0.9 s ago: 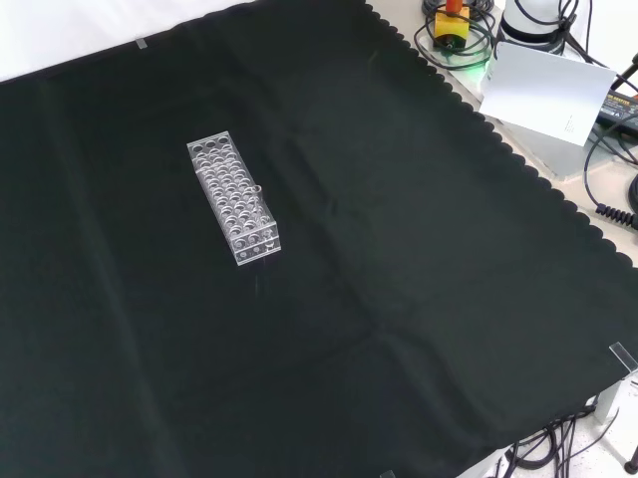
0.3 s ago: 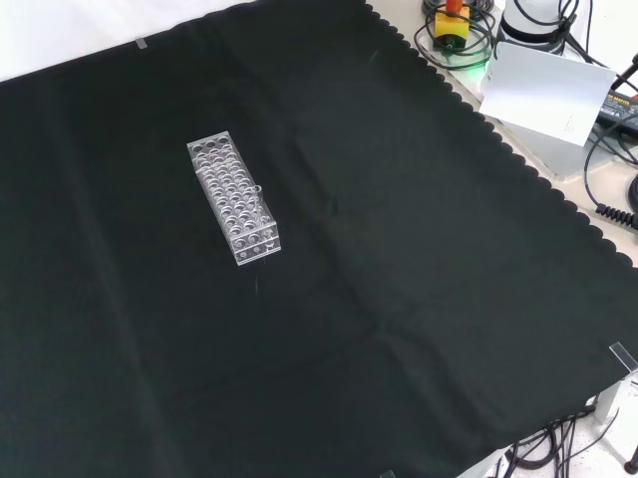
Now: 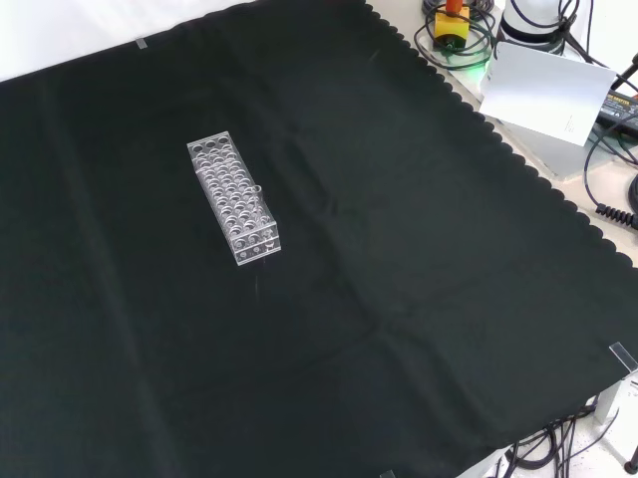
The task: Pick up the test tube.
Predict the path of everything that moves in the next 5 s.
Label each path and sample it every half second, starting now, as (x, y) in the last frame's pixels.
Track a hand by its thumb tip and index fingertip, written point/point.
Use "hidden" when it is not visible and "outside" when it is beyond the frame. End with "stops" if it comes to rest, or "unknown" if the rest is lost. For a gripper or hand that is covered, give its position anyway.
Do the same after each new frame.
white five-fingered robot hand: outside outside outside (265, 36)/(186, 30) (252, 76)/(176, 80) (243, 113)/(173, 122) (244, 143)/(178, 156) (255, 160)/(191, 179) (276, 174)/(214, 194) (281, 185)/(225, 204) (282, 194)/(235, 211)

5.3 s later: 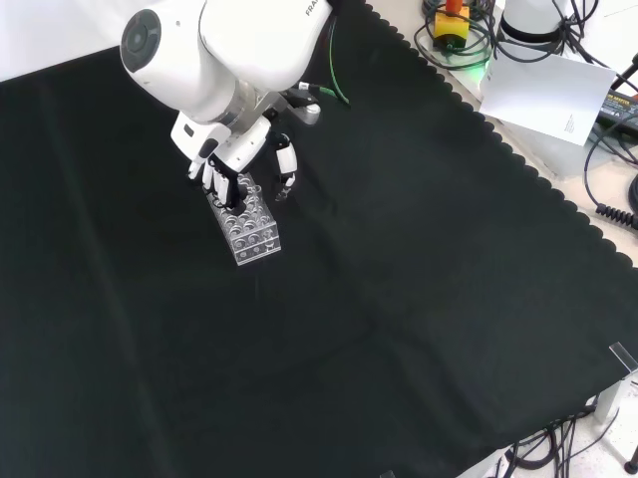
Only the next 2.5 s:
clear glass test tube: (263, 218) (261, 216) (258, 214) (257, 209) (261, 196) (258, 188)
white five-fingered robot hand: (279, 197)/(238, 211) (272, 197)/(239, 208) (265, 196)/(240, 204) (262, 194)/(243, 198) (270, 182)/(251, 184) (267, 175)/(248, 177)

